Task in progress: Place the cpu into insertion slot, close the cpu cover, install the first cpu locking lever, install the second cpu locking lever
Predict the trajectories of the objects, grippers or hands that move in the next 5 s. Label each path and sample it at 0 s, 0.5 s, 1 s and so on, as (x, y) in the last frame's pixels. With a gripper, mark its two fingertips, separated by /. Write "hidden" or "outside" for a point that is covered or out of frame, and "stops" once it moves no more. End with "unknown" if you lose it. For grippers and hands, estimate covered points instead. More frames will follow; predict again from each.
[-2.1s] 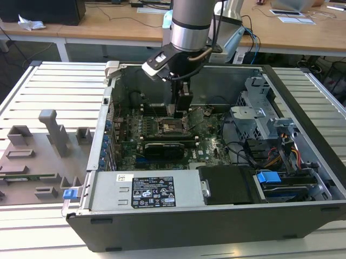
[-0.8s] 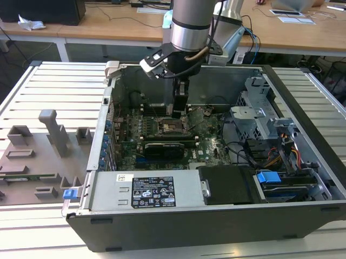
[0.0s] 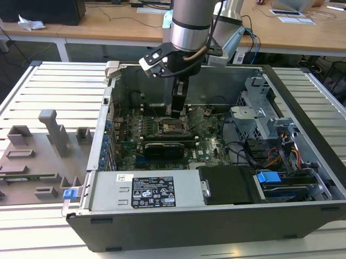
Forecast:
silver CPU chip: (176, 113) (176, 113) (176, 113) (176, 114) (177, 115) (177, 117) (177, 118) (177, 119) (176, 120) stops
gripper: (175, 117)/(177, 106) (175, 117)/(177, 106) (176, 118)/(176, 107) (177, 118)/(176, 107) (177, 119)/(176, 108) (177, 121)/(175, 110) (176, 122)/(175, 111) (176, 123)/(175, 112) (176, 125)/(175, 114) stops

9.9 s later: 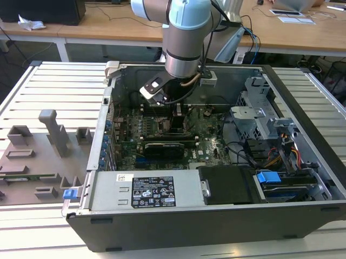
gripper: (173, 133)/(171, 122) (173, 133)/(171, 122) (173, 133)/(171, 122) (173, 133)/(171, 121) (173, 130)/(172, 118) (173, 124)/(172, 119) (173, 117)/(173, 117) (173, 114)/(173, 114) stops

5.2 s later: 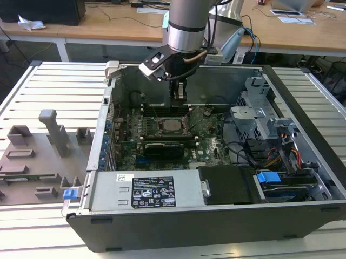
gripper: (174, 112)/(174, 112) (176, 112)/(176, 112) (182, 112)/(182, 112) (185, 112)/(185, 112) (192, 112)/(192, 112) (200, 112)/(200, 112) (204, 112)/(204, 112) (206, 113)/(205, 112) (211, 113)/(211, 113) stops

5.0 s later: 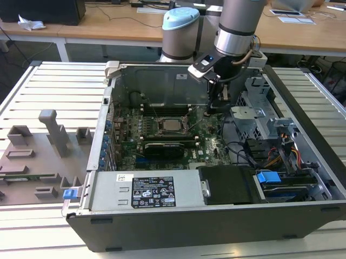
metal CPU socket cover: (194, 118) (194, 118) (193, 117) (191, 117) (189, 116) (188, 116) (186, 116) (182, 117) (175, 120) (173, 123) (172, 125)
gripper: (210, 113)/(210, 113) (208, 115)/(208, 114) (204, 115)/(204, 114) (202, 115)/(202, 114) (200, 115)/(200, 114) (198, 115)/(198, 114) (195, 115)/(195, 115) (193, 115)/(193, 115) (190, 115)/(190, 115) (188, 115)/(188, 115) (186, 115)/(186, 115)

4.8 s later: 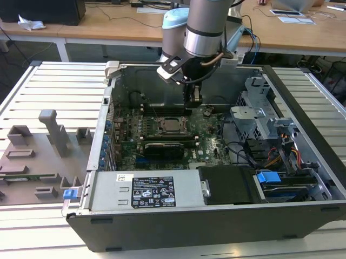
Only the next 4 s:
gripper: (187, 115)/(187, 115) (185, 115)/(185, 115) (183, 115)/(183, 115) (180, 115)/(180, 115) (176, 115)/(175, 115) (172, 115)/(172, 115) (170, 115)/(170, 115) (168, 115)/(168, 115) (165, 115)/(165, 115)

